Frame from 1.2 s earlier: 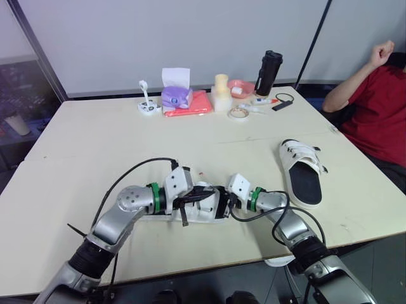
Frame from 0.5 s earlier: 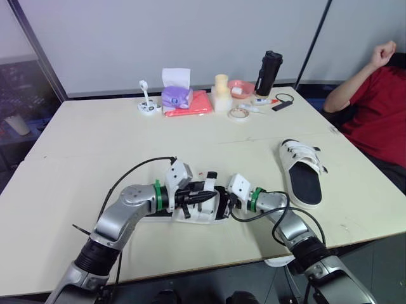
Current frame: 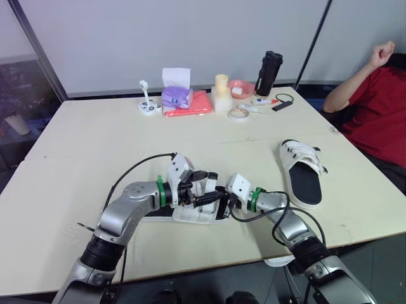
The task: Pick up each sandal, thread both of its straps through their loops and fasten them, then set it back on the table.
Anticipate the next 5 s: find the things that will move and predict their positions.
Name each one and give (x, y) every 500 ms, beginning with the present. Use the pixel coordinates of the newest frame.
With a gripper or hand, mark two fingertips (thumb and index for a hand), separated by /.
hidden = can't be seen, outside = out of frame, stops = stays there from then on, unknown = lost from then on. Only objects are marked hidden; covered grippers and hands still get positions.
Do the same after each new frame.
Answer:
white sandal with black insole: (184, 203) (184, 202) (184, 202) (185, 203) (185, 202) (187, 201) (190, 200) (195, 199) (195, 190) (177, 147) (176, 149)
left gripper: (209, 174)/(224, 194) (210, 171)/(218, 183) (210, 169)/(212, 172) (208, 168)/(214, 176) (199, 149)/(212, 159) (185, 171)/(195, 182) (176, 197)/(183, 208) (196, 196)/(201, 199) (208, 185)/(212, 182) (189, 133)/(191, 131) (187, 133)/(189, 131)
right gripper: (210, 199)/(210, 202) (210, 199)/(210, 202) (210, 199)/(210, 201) (211, 200)/(211, 203) (214, 197)/(214, 200) (231, 189)/(231, 191) (249, 182)/(249, 184) (251, 188)/(251, 190) (254, 187)/(254, 189) (257, 157)/(257, 159) (257, 159)/(257, 161)
human hand: (392, 46)/(384, 53) (389, 46)/(381, 53) (386, 46)/(379, 53) (384, 49)/(377, 56) (391, 43)/(385, 50) outside outside outside outside outside outside

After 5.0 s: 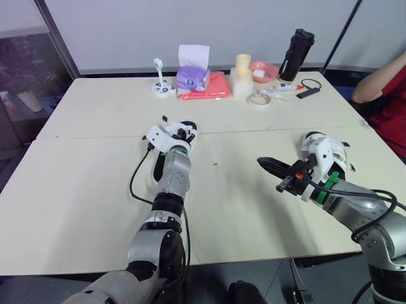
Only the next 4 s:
white sandal with black insole: (176, 149) (180, 153) (175, 158) (185, 152) (193, 148) (195, 149) (198, 149) stops
left gripper: (187, 133)/(189, 131) (196, 131)/(207, 132) (195, 134)/(203, 137) (202, 135)/(206, 134) (203, 136)/(206, 134) (200, 138)/(202, 134) (198, 142)/(200, 139) (198, 145)/(201, 145) (197, 143)/(200, 144)
right gripper: (257, 159)/(257, 161) (256, 163)/(256, 165) (263, 166)/(263, 168) (262, 167)/(262, 169) (259, 169)/(259, 171) (257, 171)/(257, 173) (256, 172)/(256, 174) (257, 174)/(257, 176) (260, 175)/(260, 177)

